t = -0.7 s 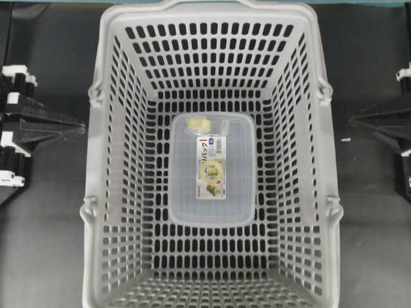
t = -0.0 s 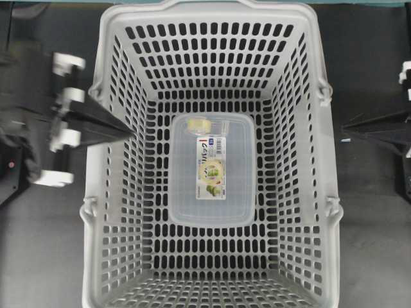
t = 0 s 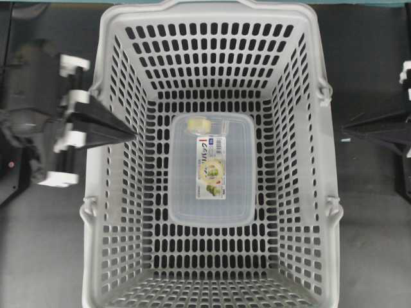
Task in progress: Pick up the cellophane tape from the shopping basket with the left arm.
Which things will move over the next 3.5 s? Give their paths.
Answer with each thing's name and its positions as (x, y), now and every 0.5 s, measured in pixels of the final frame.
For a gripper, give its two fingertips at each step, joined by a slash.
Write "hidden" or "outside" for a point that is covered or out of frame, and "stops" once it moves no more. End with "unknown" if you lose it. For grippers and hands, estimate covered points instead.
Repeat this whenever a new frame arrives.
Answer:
yellowish cellophane tape roll: (211, 171) (211, 171) (211, 171) (211, 171) (211, 171) (211, 171) (213, 149) (213, 150)
robot's left gripper: (142, 134)/(142, 139) (185, 146)/(184, 151) (215, 142)/(210, 189) (218, 149)/(213, 194) (216, 152)/(211, 195) (216, 161)/(213, 187) (217, 133)/(214, 166) (217, 134)/(214, 167)
robot's right gripper: (362, 128)/(361, 119) (367, 149)/(363, 92) (371, 150)/(365, 90) (371, 157)/(364, 97) stops

